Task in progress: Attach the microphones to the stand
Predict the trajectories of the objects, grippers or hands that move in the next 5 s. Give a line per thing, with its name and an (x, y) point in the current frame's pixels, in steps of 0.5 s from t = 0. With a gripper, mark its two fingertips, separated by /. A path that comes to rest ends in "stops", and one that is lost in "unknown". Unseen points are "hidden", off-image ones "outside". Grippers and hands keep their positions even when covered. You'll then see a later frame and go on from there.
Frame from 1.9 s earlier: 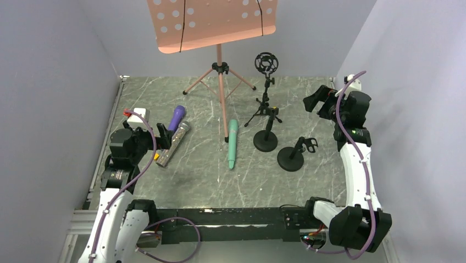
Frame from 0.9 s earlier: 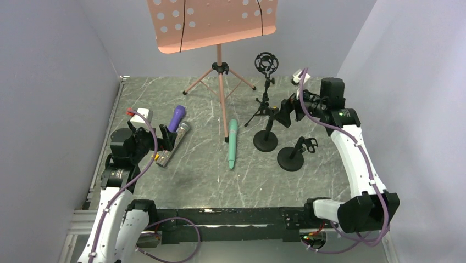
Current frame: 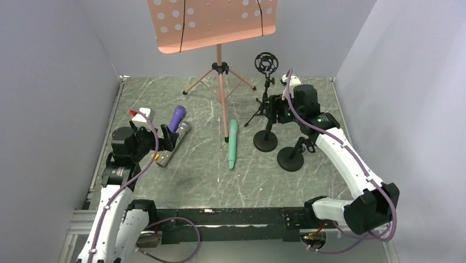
black round-base stand with spring clip: (267, 131) (267, 131) (268, 131) (268, 131) (268, 131) (268, 131) (268, 131) (265, 138) (254, 147) stops
robot's left gripper: (157, 130)/(178, 133) (157, 129)/(178, 133) (163, 127)/(182, 134) (222, 136)/(234, 151) (256, 123)/(269, 138) (266, 121)/(277, 132) (270, 119)/(276, 125) (270, 127)/(273, 131) (262, 140)/(262, 144) (256, 140)/(257, 155) (243, 138)/(253, 156)
robot's right gripper: (266, 114)/(280, 111) (270, 113)/(278, 111) (262, 117)/(277, 112) (284, 118)/(300, 108) (285, 128)/(300, 119) (286, 127)/(301, 119) (286, 127)/(301, 119) (286, 127)/(301, 118) (282, 135)/(294, 123) (280, 140)/(290, 126) (279, 141)/(289, 127)

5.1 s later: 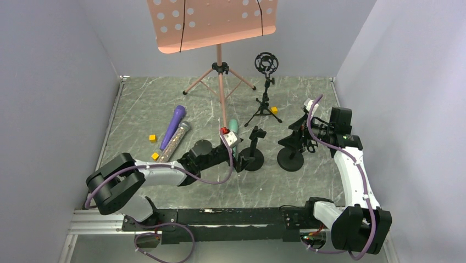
mint green microphone: (233, 143) (233, 143) (233, 143) (233, 143) (233, 143) (233, 143) (233, 143) (233, 143) (232, 144) (231, 145) (228, 135)
robot's left gripper: (243, 139)/(254, 157) (247, 136)/(259, 147) (255, 140)/(259, 144) (257, 149)/(259, 153) (258, 151)/(259, 156) (245, 146)/(251, 165) (218, 141)/(235, 146) (225, 145)/(242, 146) (226, 149)/(236, 151) (226, 150)/(232, 151) (220, 142)/(227, 143)

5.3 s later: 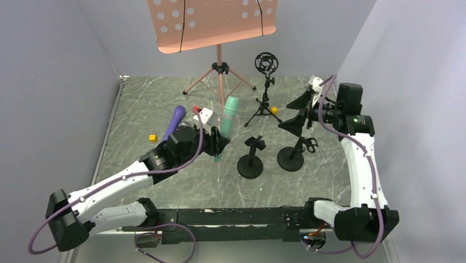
mint green microphone: (226, 127) (247, 116) (267, 106) (269, 107) (267, 109) (266, 112) (266, 112) (266, 111) (255, 115) (222, 132) (215, 141)
robot's left gripper: (223, 135)/(229, 139) (254, 127)/(258, 132) (270, 115)/(274, 121) (272, 116)/(276, 122) (267, 111)/(276, 125) (262, 101)/(264, 117) (272, 107)/(276, 118) (273, 110)/(275, 114) (264, 112)/(266, 116) (226, 126)/(229, 134) (220, 140)/(223, 147)
robot's right gripper: (278, 125)/(286, 106) (263, 138)/(262, 120) (261, 140)/(257, 126) (261, 138)/(258, 130) (261, 138)/(259, 133) (260, 142)/(259, 137) (260, 142)/(259, 137) (260, 141)/(259, 136) (261, 144)/(261, 126) (270, 153)/(268, 130) (265, 155)/(260, 134)

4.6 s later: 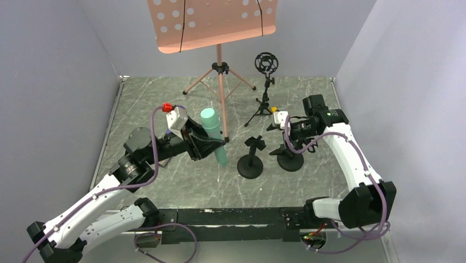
mint green microphone: (215, 136) (215, 142) (219, 142) (230, 136) (241, 131) (248, 128) (249, 129) stops
robot's left gripper: (222, 133)/(225, 140) (221, 139)/(224, 146) (225, 138)/(229, 145) (231, 134)/(234, 140) (244, 122)/(247, 129) (255, 127)/(258, 134) (257, 128)/(260, 135) (256, 129)/(259, 136) (255, 127)/(258, 135) (251, 126)/(254, 133) (257, 127)/(259, 134)
robot's right gripper: (270, 153)/(267, 130) (263, 156)/(258, 135) (260, 155)/(256, 136) (259, 151)/(256, 140) stops

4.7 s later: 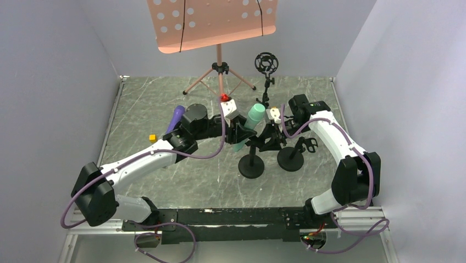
mint green microphone: (250, 126) (253, 126) (256, 126) (257, 127) (258, 127) (258, 127) (259, 127) (260, 127) stops
robot's left gripper: (254, 125)/(257, 132) (258, 127)/(261, 133) (261, 126)/(263, 132) (262, 126)/(264, 132) (262, 126)/(264, 133) (263, 126)/(265, 133) (264, 127)/(266, 133) stops
robot's right gripper: (259, 150)/(256, 142) (259, 150)/(257, 142) (260, 150)/(258, 142) (262, 155)/(257, 136) (267, 153)/(263, 134) (266, 151)/(262, 136) stops

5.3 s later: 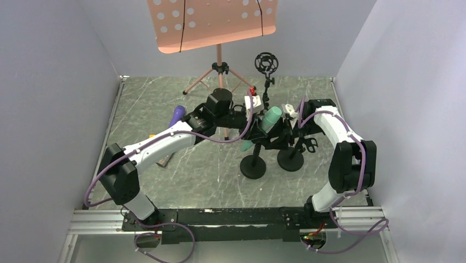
robot's left gripper: (266, 129)/(268, 136) (266, 129)/(268, 136) (263, 128)/(268, 140) (260, 125)/(266, 141) (260, 122)/(265, 139) (264, 124)/(268, 143) (266, 127)/(269, 144) stops

